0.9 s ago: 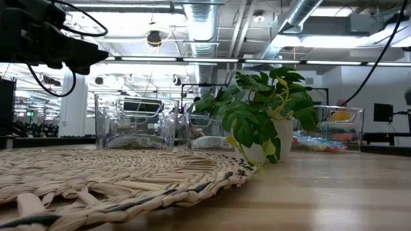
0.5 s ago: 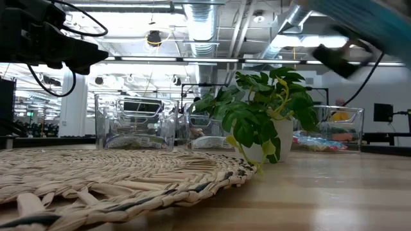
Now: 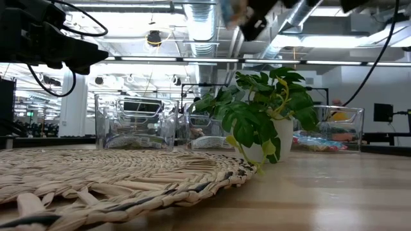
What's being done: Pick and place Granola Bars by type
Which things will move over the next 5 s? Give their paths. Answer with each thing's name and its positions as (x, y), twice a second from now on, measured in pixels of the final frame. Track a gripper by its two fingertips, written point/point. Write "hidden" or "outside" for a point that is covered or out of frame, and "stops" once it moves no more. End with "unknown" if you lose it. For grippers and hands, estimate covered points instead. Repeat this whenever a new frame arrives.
blue-wrapped granola bar: (232, 6) (197, 39) (199, 72) (200, 105) (203, 133) stops
robot's right gripper: outside (195, 38)/(197, 40) (214, 83)/(215, 83) (207, 93)/(210, 92) (208, 85)/(213, 85) (282, 42)/(274, 61) (360, 36)/(327, 53) (386, 45)/(346, 58) (379, 55)/(346, 65) (371, 53)/(343, 71) (371, 53)/(343, 71)

